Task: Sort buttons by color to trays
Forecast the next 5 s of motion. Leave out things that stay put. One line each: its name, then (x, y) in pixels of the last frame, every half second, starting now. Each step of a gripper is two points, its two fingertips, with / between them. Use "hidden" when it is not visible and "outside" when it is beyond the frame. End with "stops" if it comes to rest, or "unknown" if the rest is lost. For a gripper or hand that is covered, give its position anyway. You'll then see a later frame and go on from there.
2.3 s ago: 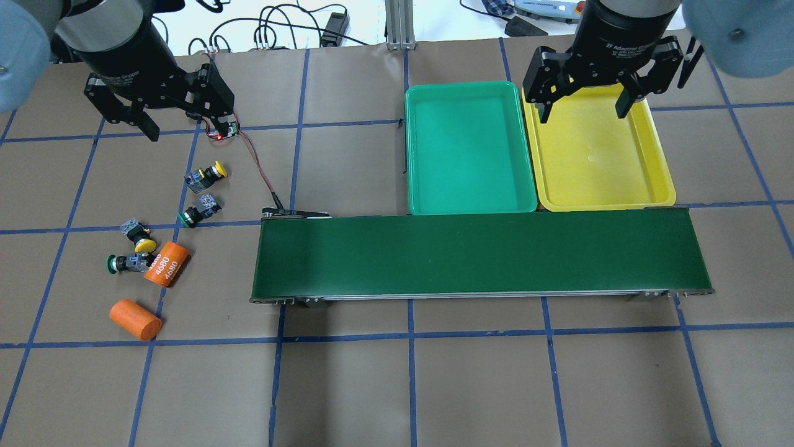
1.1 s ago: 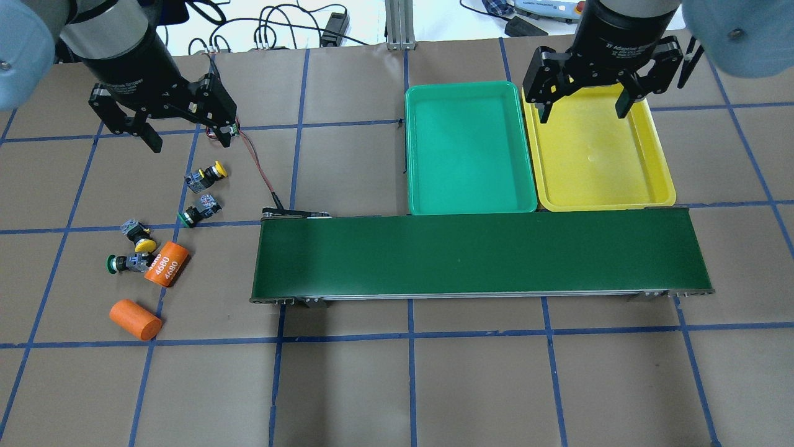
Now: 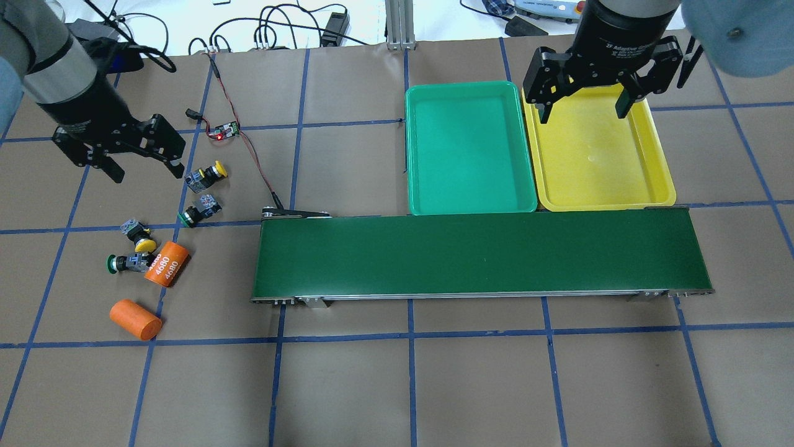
yellow push button: (138, 235) (138, 235) (138, 235) (138, 235) (138, 235) (135, 237) (122, 229) (161, 199) (265, 204) (316, 209) (320, 231)
robot's left gripper: (124, 180)/(179, 175) (62, 195)/(114, 178) (64, 213)/(109, 190) (98, 239)/(138, 213) (113, 245)/(151, 220) (121, 252)/(152, 234) (121, 243)/(139, 232) (154, 207)/(173, 196) (268, 212)/(281, 197) (317, 212)/(322, 194) (320, 244)/(324, 226)

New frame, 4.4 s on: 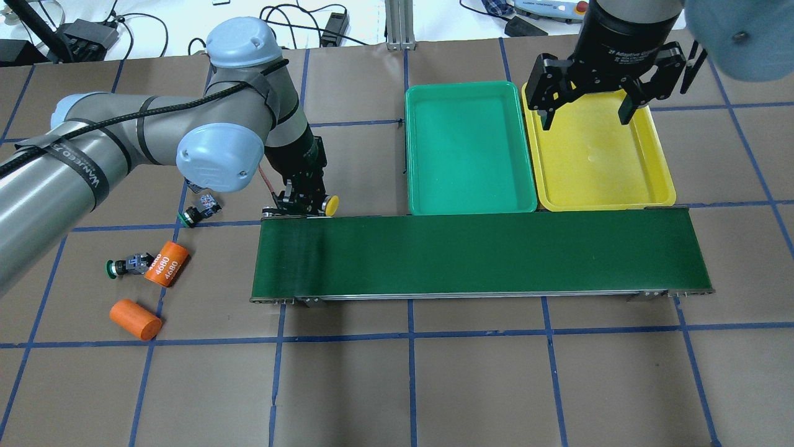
yellow push button: (315, 205) (319, 227) (320, 246) (319, 254) (325, 256) (337, 255) (348, 253) (358, 253) (369, 253) (379, 253) (391, 253)
robot's left gripper: (312, 213)/(319, 195) (321, 238)/(325, 220) (317, 254)/(322, 236) (316, 261)/(322, 242) (309, 263)/(320, 228) (265, 235)/(288, 194) (170, 212)/(209, 177) (168, 181)/(210, 168) (185, 171)/(220, 176) (191, 176)/(222, 187) (194, 176)/(206, 181)
robot's right gripper: (548, 125)/(619, 120) (548, 125)/(619, 120) (548, 125)/(619, 120) (548, 125)/(619, 120) (548, 125)/(619, 120) (548, 125)/(619, 120) (548, 125)/(619, 120) (547, 125)/(617, 121) (544, 127)/(615, 123) (545, 129)/(615, 126) (528, 126)/(597, 127)

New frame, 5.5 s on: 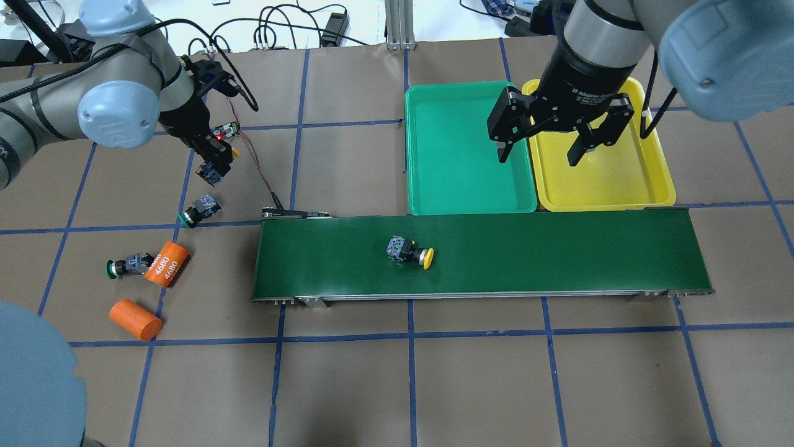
yellow push button: (409, 253) (422, 253) (434, 252) (446, 252) (459, 251) (471, 251) (483, 251) (495, 251) (508, 250) (521, 250) (534, 250)
yellow push button: (218, 165) (250, 193) (282, 220) (314, 248) (326, 250) (337, 251) (350, 251) (363, 251) (375, 251) (387, 251) (400, 250)
green push button: (200, 211) hidden hidden hidden hidden hidden hidden (200, 211) (201, 213) (211, 211) (233, 207)
robot's left gripper: (214, 165)/(225, 172) (268, 197)/(276, 209) (298, 239)/(301, 255) (312, 241)/(314, 257) (316, 231)/(319, 259) (279, 189)/(288, 234) (189, 179)/(213, 210) (183, 189)/(205, 214) (192, 192)/(213, 218) (203, 201)/(211, 214) (198, 181)/(201, 197)
robot's right gripper: (504, 156)/(567, 160) (497, 182)/(555, 185) (519, 214)/(575, 211) (554, 251)/(601, 233) (598, 276)/(633, 245) (631, 278)/(647, 237) (638, 280)/(638, 233) (629, 285)/(619, 237) (628, 285)/(616, 237) (623, 280)/(615, 233) (621, 280)/(616, 232)

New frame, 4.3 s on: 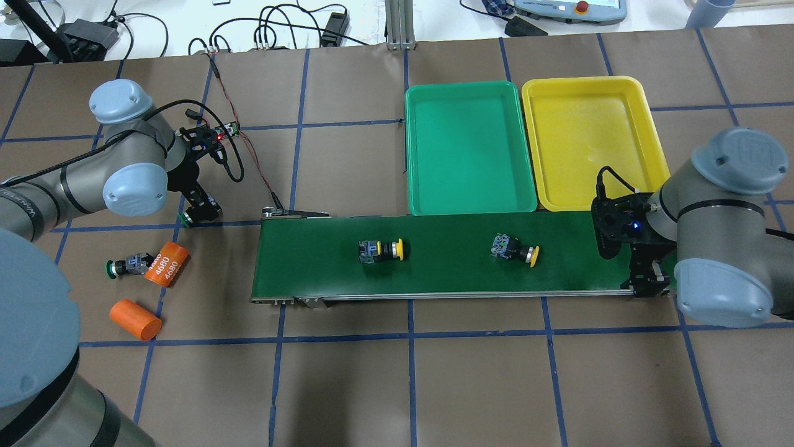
yellow push button: (515, 250) (527, 250) (540, 250) (553, 249) (566, 249) (579, 249) (592, 248) (603, 249) (603, 251) (613, 221) (621, 183)
yellow push button: (381, 251) (393, 250) (406, 250) (419, 250) (431, 250) (444, 250) (457, 250) (469, 248) (482, 248) (494, 248) (503, 248)
green push button: (201, 214) (223, 209) (244, 205) (267, 209) (289, 223) (312, 236) (330, 242) (343, 242) (354, 242) (367, 242) (375, 242)
robot's left gripper: (196, 195)/(215, 219) (197, 191)/(205, 205) (230, 185)/(229, 203) (295, 213)/(294, 232) (313, 228)/(313, 248) (309, 212)/(308, 256) (216, 187)/(222, 227) (157, 210)/(179, 236) (156, 240)/(181, 261) (160, 256)/(185, 274) (165, 254)/(181, 265)
robot's right gripper: (625, 284)/(615, 236) (623, 279)/(616, 231) (618, 279)/(614, 232) (617, 279)/(614, 232) (614, 286)/(612, 239) (614, 285)/(613, 239) (613, 284)/(613, 238) (612, 284)/(612, 238) (607, 276)/(607, 248) (615, 246)/(615, 229) (629, 181)/(628, 164)

